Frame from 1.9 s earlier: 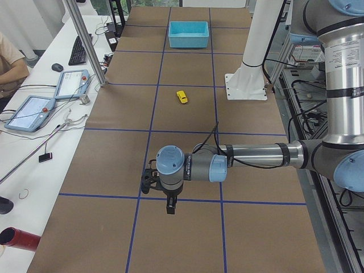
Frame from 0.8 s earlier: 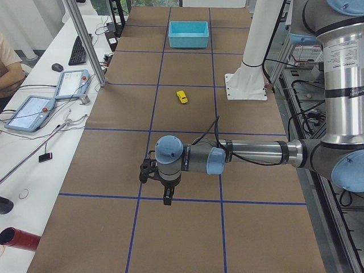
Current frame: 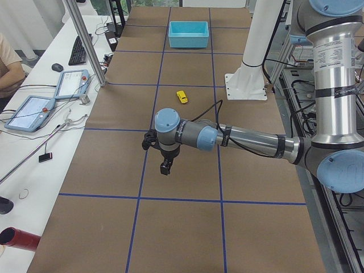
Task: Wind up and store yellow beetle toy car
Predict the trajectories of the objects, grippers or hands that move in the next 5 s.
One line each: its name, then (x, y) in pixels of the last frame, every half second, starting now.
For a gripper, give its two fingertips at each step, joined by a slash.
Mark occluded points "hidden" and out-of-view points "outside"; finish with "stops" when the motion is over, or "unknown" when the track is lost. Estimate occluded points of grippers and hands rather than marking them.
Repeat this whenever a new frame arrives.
robot's left gripper: (168, 173)/(176, 156) (170, 155)/(180, 140) (172, 133)/(184, 122) (176, 115)/(190, 106) (183, 100)/(197, 95) (186, 91)/(201, 90) (184, 86)/(198, 84) (178, 85)/(191, 83) (170, 89)/(182, 86) (169, 89)/(181, 87) (173, 90)/(185, 88)

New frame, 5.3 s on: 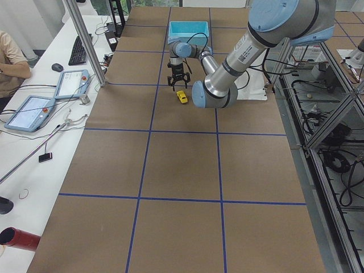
yellow beetle toy car: (182, 97) (182, 97) (182, 97) (182, 97) (182, 96) (184, 95) (184, 94) (184, 98) (185, 108) (185, 114) (184, 119)
robot's left gripper: (174, 91)/(186, 89) (174, 93)/(185, 91) (174, 94)/(184, 92) (176, 95)/(184, 93) (177, 95)/(185, 93) (180, 93)/(186, 91) (180, 89)/(187, 88) (181, 94)/(189, 94) (182, 103)/(190, 104) (182, 110)/(189, 111) (180, 115)/(188, 115)

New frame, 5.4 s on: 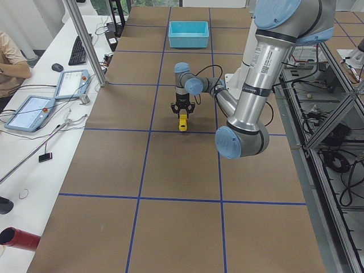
yellow beetle toy car: (183, 123) (182, 125) (180, 127) (180, 129) (180, 132) (181, 135) (181, 137) (181, 139) (182, 140) (182, 143) (183, 146)
robot's left gripper: (180, 118)/(187, 118) (179, 121)/(186, 121) (178, 122)/(186, 123) (177, 124)/(184, 124) (178, 127)/(185, 127) (178, 130)/(186, 130) (178, 131)/(186, 132) (178, 133)/(186, 134) (178, 135)/(186, 136) (179, 138)/(187, 139) (180, 141)/(188, 142)

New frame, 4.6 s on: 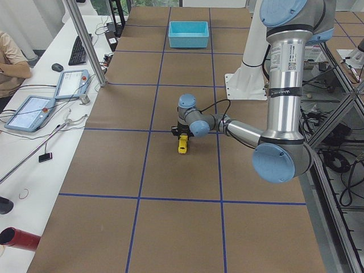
yellow beetle toy car: (183, 144) (183, 146) hidden hidden hidden hidden (195, 52) stops
robot's left gripper: (179, 139)/(187, 139) (180, 142)/(188, 142) (180, 146)/(188, 146) (178, 145)/(189, 146) (173, 145)/(188, 146) (171, 147)/(186, 148) (169, 150)/(184, 149) (164, 157)/(179, 152) (163, 173)/(176, 161) (172, 190)/(175, 171) (178, 194)/(176, 174)

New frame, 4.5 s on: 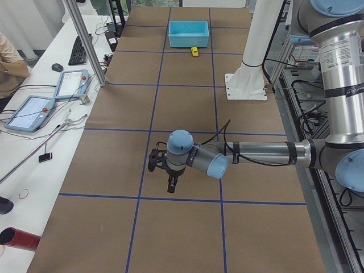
robot's left gripper: (171, 189)/(175, 171) (178, 194)/(176, 174) (174, 197)/(176, 176) (171, 195)/(174, 174) (171, 192)/(173, 172) (173, 195)/(175, 174) (172, 194)/(174, 174) (172, 195)/(175, 175) stops
robot's right gripper: outside outside (180, 8)/(171, 5) (186, 22)/(176, 22) (195, 35)/(184, 35) (201, 43)/(191, 43) (203, 46)/(192, 46) (202, 48)/(191, 48) (200, 50)/(189, 50) (200, 52)/(190, 52) (199, 54)/(191, 54)

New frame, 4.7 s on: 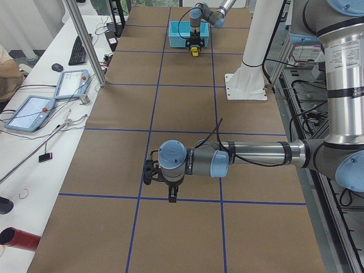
yellow beetle toy car: (195, 52) (192, 44) (189, 36) (186, 28) (186, 24) (186, 26) (186, 31) hidden hidden hidden hidden
robot's right gripper: (200, 53)/(190, 53) (198, 54)/(192, 54) (194, 46)/(188, 45) (189, 31)/(183, 30) (190, 26)/(184, 26) (188, 31)/(182, 31) (190, 37)/(184, 37) (192, 37)/(186, 38) (193, 38)/(188, 39) (196, 33)/(185, 34) (191, 18)/(180, 16)

